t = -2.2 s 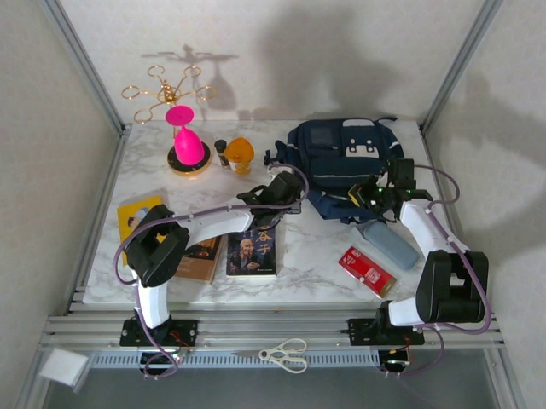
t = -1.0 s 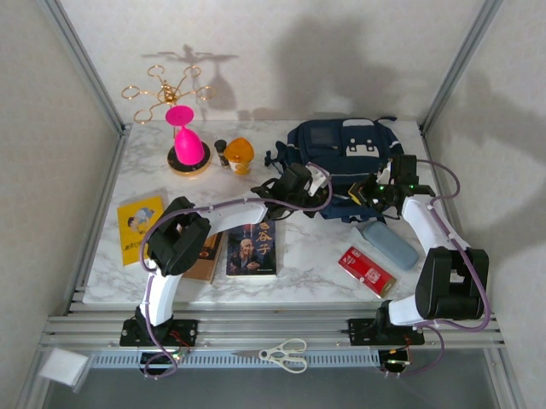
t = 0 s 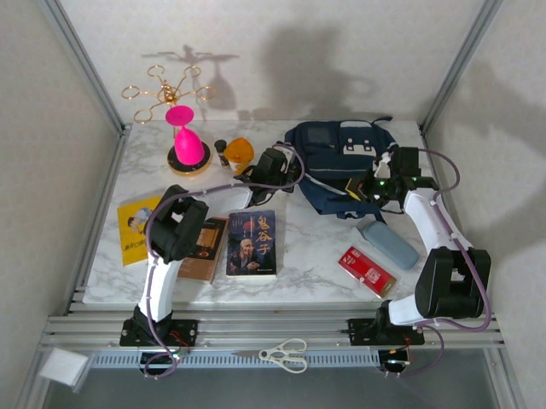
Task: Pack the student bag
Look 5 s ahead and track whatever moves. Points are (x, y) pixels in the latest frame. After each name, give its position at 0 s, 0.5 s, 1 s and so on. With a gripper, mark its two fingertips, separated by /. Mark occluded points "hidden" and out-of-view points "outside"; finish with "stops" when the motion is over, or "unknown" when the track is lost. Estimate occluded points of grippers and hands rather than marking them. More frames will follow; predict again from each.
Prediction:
dark blue book: (252, 244) (252, 244) (252, 244) (252, 244) (254, 243) (254, 243) (252, 242) (257, 232) (259, 218) (262, 205) (274, 197)
robot's left gripper: (293, 174)/(293, 174) (279, 177)/(283, 178) (258, 195)/(271, 195) (226, 249)/(246, 244) (227, 252)/(245, 248) (230, 252)/(246, 249) (230, 252)/(246, 249) (228, 246)/(248, 242) (234, 229)/(254, 219) (253, 213)/(256, 210) (272, 209)/(273, 207)
robot's right gripper: (346, 189)/(347, 189) (329, 196)/(330, 197) (323, 192)/(340, 201) (274, 249)/(294, 253) (265, 254)/(281, 257) (264, 254)/(277, 257) (267, 252)/(273, 253) (269, 245)/(271, 245) (280, 222)/(280, 222) (284, 218)/(285, 219) (293, 210)/(302, 220)

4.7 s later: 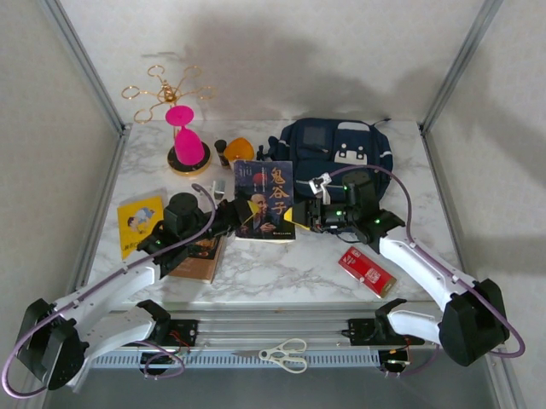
navy backpack: (334, 172) (334, 172) (334, 172) (334, 172) (334, 172) (334, 171) (334, 168) (332, 168) (328, 170) (324, 173) (322, 176)
dark blue book: (264, 200) (280, 195) (295, 189) (354, 175) (398, 186) (407, 193) (408, 193) (403, 194) (375, 195) (332, 190) (325, 175)
orange mug: (239, 155) (239, 155) (239, 155) (239, 155) (239, 155) (239, 155) (239, 155) (239, 155) (239, 156) (237, 161) (234, 170)
robot's left gripper: (256, 209)/(257, 208) (279, 203)/(280, 202) (285, 199)/(286, 197) (299, 188)/(313, 193) (314, 188)/(327, 206) (314, 183)/(326, 205) (322, 186)/(325, 192) (326, 183)/(326, 183) (327, 154)/(327, 154) stops
robot's right gripper: (285, 217)/(289, 220) (293, 211)/(300, 221) (311, 208)/(311, 209) (360, 188)/(362, 190) (399, 196)/(400, 199) (407, 201)/(409, 204) (407, 202)/(409, 205) (409, 203)/(410, 206) (371, 208)/(373, 210) (341, 198)/(342, 200) (332, 178)/(337, 184)

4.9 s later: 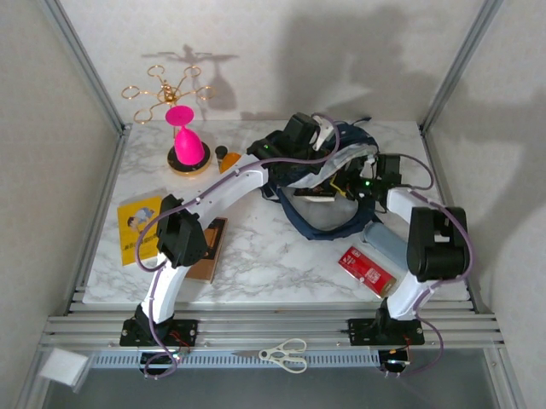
robot's left gripper: (325, 154)/(325, 154) (324, 152)/(324, 152) (325, 153)/(325, 153) (326, 155)/(326, 155) (326, 155)/(326, 155) (326, 155)/(327, 155) (326, 153)/(326, 153) (326, 153)/(326, 153) (325, 157)/(326, 157) (324, 168)/(334, 171) (211, 183)/(228, 176)
robot's right gripper: (331, 182)/(334, 186) (341, 185)/(356, 198) (329, 201)/(343, 214) (330, 192)/(338, 201) (334, 191)/(335, 192) (333, 192)/(334, 193) (331, 183)/(341, 188) (324, 202)/(326, 203) (330, 184)/(332, 186) (360, 183)/(369, 189) (286, 215)/(303, 219)

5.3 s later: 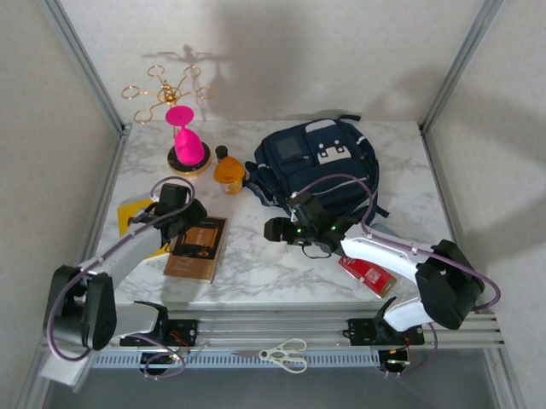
brown book: (196, 248) (196, 248) (205, 253) (221, 256) (230, 256) (230, 256) (229, 256) (242, 244) (264, 217) (278, 199) (286, 191)
robot's left gripper: (180, 223)/(198, 210) (172, 234)/(193, 219) (184, 247)/(208, 231) (194, 258)/(219, 242) (206, 265)/(222, 254) (206, 264)/(218, 257) (206, 264)/(218, 257) (209, 254)/(229, 244) (219, 225)/(242, 212) (255, 214)/(269, 203) (266, 201)/(267, 199)
robot's right gripper: (267, 232)/(285, 234) (265, 231)/(283, 234) (261, 245)/(280, 250) (254, 257)/(274, 261) (243, 257)/(258, 258) (243, 259)/(254, 259) (248, 258)/(252, 258) (249, 250)/(249, 250) (281, 216)/(281, 216) (290, 201)/(290, 201) (298, 199)/(298, 200)

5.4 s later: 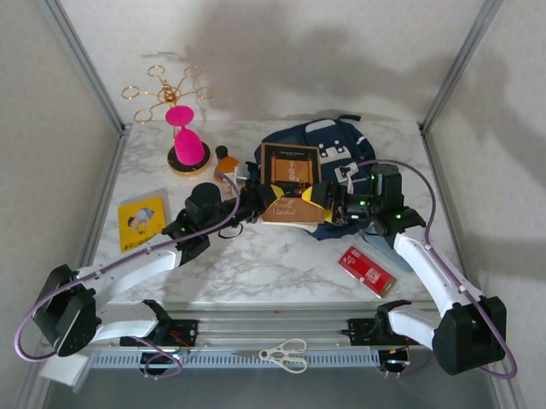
navy backpack: (319, 175) (319, 175) (319, 175) (319, 175) (318, 175) (316, 175) (314, 178) (313, 181) stops
brown book: (292, 185) (300, 175) (336, 171) (397, 171) (415, 178) (406, 180) (374, 194) (330, 202) (319, 189) (318, 184) (317, 179)
robot's left gripper: (281, 193)/(282, 192) (290, 184)/(291, 182) (295, 177)/(306, 174) (337, 198)/(351, 206) (352, 204)/(362, 212) (356, 207)/(357, 208) (342, 168)/(342, 168) (341, 167)/(341, 167) (340, 163)/(340, 163) stops
robot's right gripper: (303, 197)/(311, 209) (313, 193)/(314, 198) (341, 177)/(342, 179) (404, 183)/(406, 186) (413, 186)/(414, 189) (408, 188)/(410, 191) (383, 200)/(385, 203) (330, 215)/(331, 218) (319, 191)/(322, 194) (328, 196)/(343, 208) (319, 216)/(323, 218)

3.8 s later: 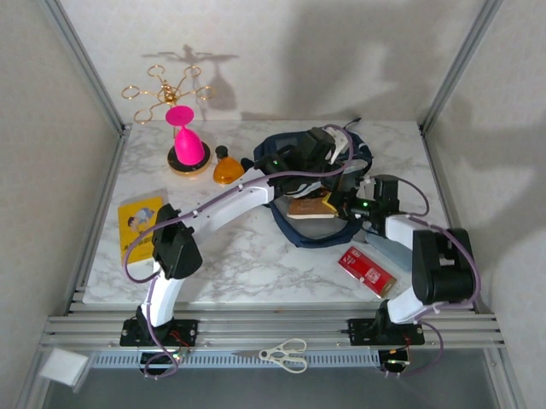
brown book: (319, 191) (318, 186) (317, 181) (317, 176) hidden hidden hidden hidden hidden hidden hidden
robot's left gripper: (341, 166)/(341, 166) (337, 162)/(338, 162) (338, 160)/(338, 160) (338, 161)/(339, 161) (337, 162)/(338, 162) (318, 186)/(333, 190) (179, 175)/(200, 164) (112, 217)/(130, 193) (109, 239)/(127, 214) (130, 248)/(148, 225) (149, 248)/(164, 230)
robot's right gripper: (323, 201)/(324, 203) (321, 190)/(332, 201) (318, 212)/(328, 218) (330, 197)/(332, 198) (332, 196)/(337, 198) (345, 190)/(355, 194) (280, 216)/(294, 216) (245, 226)/(261, 224) (244, 225)/(263, 223) (241, 226)/(261, 224) (208, 229)/(226, 226)

